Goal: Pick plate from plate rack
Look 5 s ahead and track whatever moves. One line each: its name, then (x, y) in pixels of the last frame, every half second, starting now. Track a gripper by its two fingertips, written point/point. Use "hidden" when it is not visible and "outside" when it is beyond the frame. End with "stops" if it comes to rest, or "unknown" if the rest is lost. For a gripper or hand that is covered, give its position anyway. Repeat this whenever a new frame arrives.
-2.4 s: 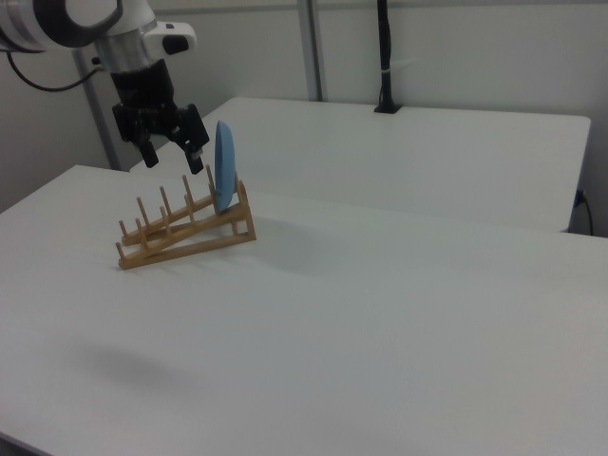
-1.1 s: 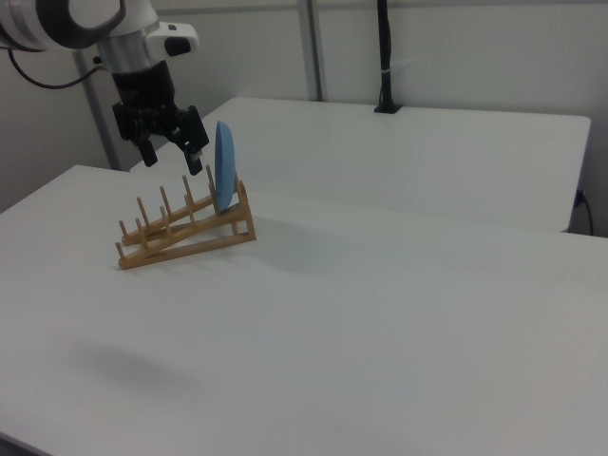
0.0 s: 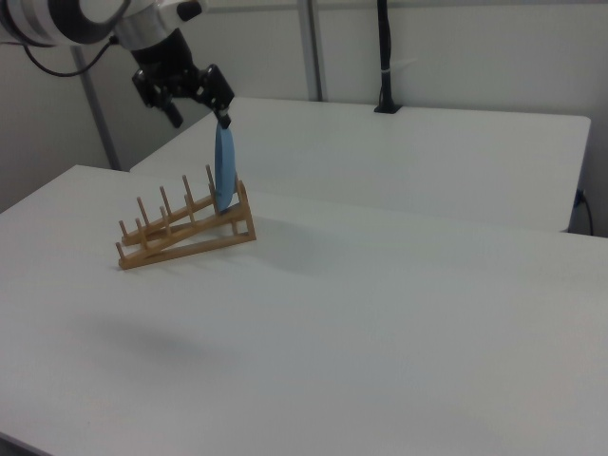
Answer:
blue plate: (224, 167) (224, 167) (224, 167) (224, 167) (224, 167) (223, 166) (222, 165) (224, 141) (219, 124) (213, 106) (198, 117)
gripper: (225, 127)/(181, 127) (237, 106)/(204, 101) (231, 130)/(205, 122) (239, 144)/(219, 138) (239, 145)/(219, 139) (236, 145)/(220, 141) (231, 143)/(224, 141) (229, 142)/(227, 141) (228, 134)/(227, 134) (223, 110)/(222, 110) (218, 102)/(217, 101)

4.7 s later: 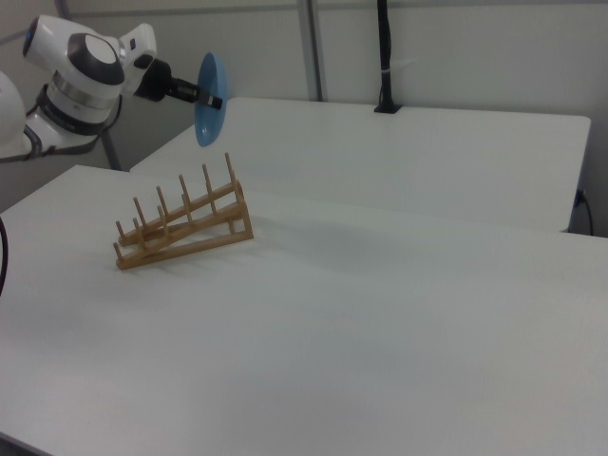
blue plate: (211, 99) (188, 131) (164, 163) (172, 220) (185, 281) (196, 320) (204, 328) (209, 334) stops
gripper: (221, 104)/(220, 104) (216, 105)/(214, 105) (200, 147)/(198, 146) (207, 207)/(204, 207) (228, 277)/(225, 277) (255, 322)/(252, 322) (264, 331)/(252, 329) (283, 321)/(239, 309) (240, 226)/(199, 212) (184, 168)/(143, 150) (221, 164)/(181, 152)

